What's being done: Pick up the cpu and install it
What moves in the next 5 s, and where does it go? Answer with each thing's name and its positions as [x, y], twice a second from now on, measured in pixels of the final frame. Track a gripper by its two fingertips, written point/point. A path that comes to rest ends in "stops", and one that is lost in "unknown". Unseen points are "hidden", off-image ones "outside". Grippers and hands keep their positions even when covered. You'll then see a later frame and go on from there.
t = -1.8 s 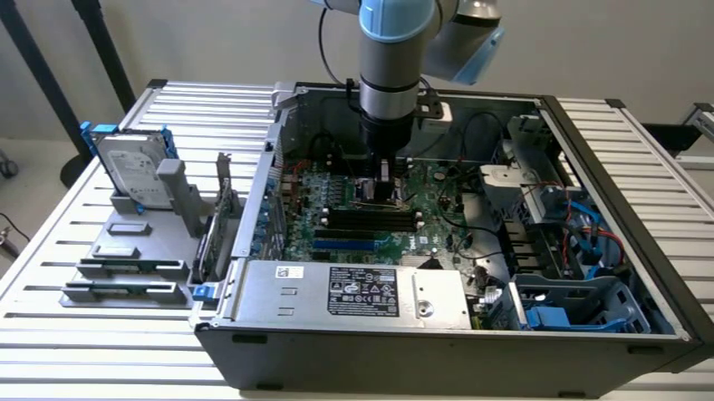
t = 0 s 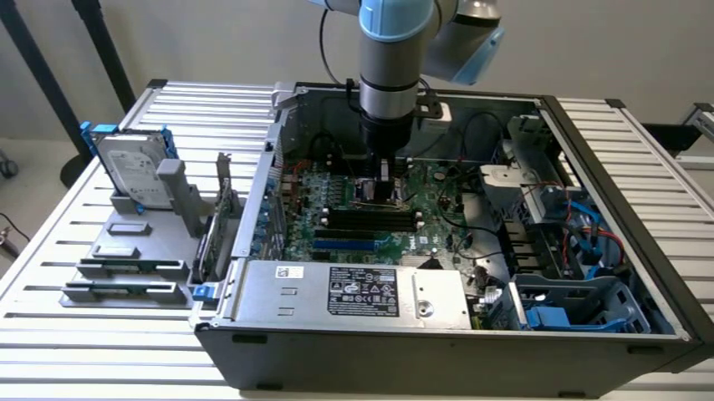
gripper: [380, 205]/[379, 185] [380, 205]/[379, 186] [380, 205]/[379, 185] [380, 206]/[379, 183] [381, 205]/[379, 183] [381, 203]/[379, 180] [378, 201]/[377, 179] [372, 199]/[372, 180] [365, 194]/[365, 185] [358, 188]/[358, 188] [356, 188]/[356, 187]

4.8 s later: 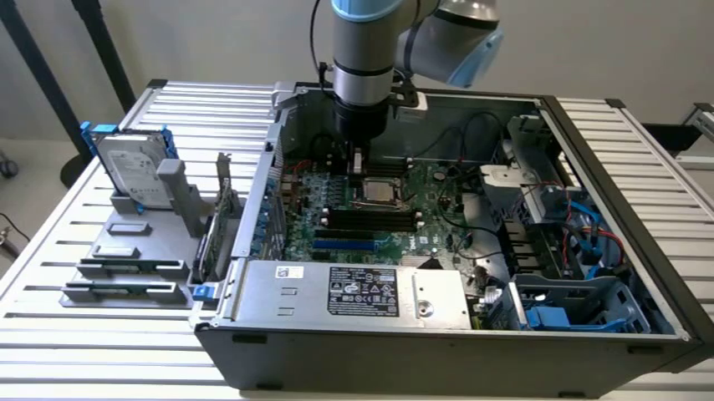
gripper: [356, 188]/[356, 187] [356, 188]/[356, 187] [356, 188]/[356, 187] [356, 188]/[356, 187] [361, 187]/[361, 187] [374, 183]/[374, 183] [388, 175]/[388, 175] [402, 168]/[402, 167] [417, 163]/[417, 163] [431, 163]/[431, 163] [440, 165]/[440, 165]

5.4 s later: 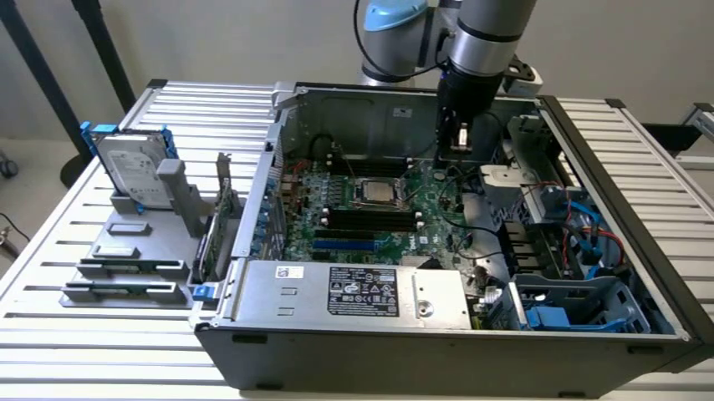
metal CPU socket retention frame: [412, 184] [412, 184] [412, 184] [412, 184] [411, 183] [409, 181] [407, 180] [405, 179] [403, 179] stops
gripper: [440, 168]/[440, 168] [439, 173]/[439, 172] [437, 176]/[437, 176] [433, 178]/[433, 177] [430, 180]/[430, 180] [428, 183]/[428, 183] [424, 183]/[424, 183] [420, 182]/[420, 182] [416, 181]/[416, 181] [411, 181]/[411, 180] [404, 181]/[404, 181]

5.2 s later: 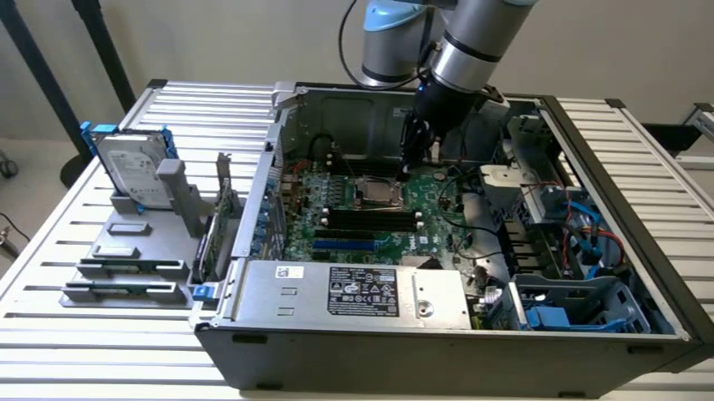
metal CPU socket retention frame: [396, 178] [393, 179] [390, 180] [386, 181] [384, 182] [383, 183] [382, 184] stops
gripper: [402, 182]/[401, 182] [394, 183]/[394, 182] [385, 183]/[385, 183] [375, 183]/[375, 182] [369, 183]/[369, 183] [367, 183]/[367, 183] [364, 184]/[364, 184] [361, 185]/[361, 185] stops

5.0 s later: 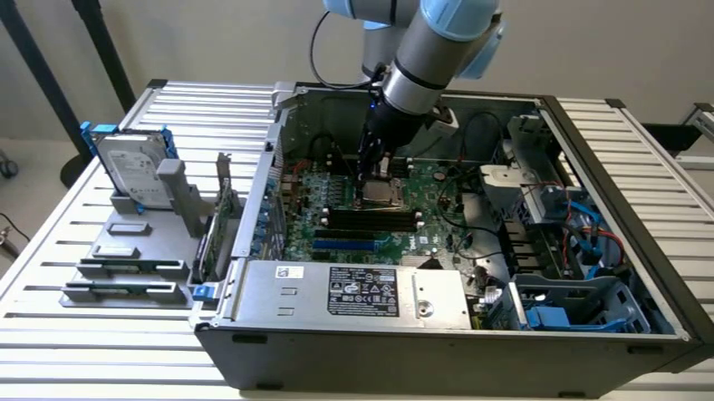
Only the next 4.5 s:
gripper: [358, 187]/[358, 187] [358, 190]/[358, 190] [358, 192]/[358, 192] [358, 192]/[358, 192] [357, 192]/[357, 192] [355, 192]/[355, 192] [350, 191]/[350, 191] [346, 188]/[346, 188] stops

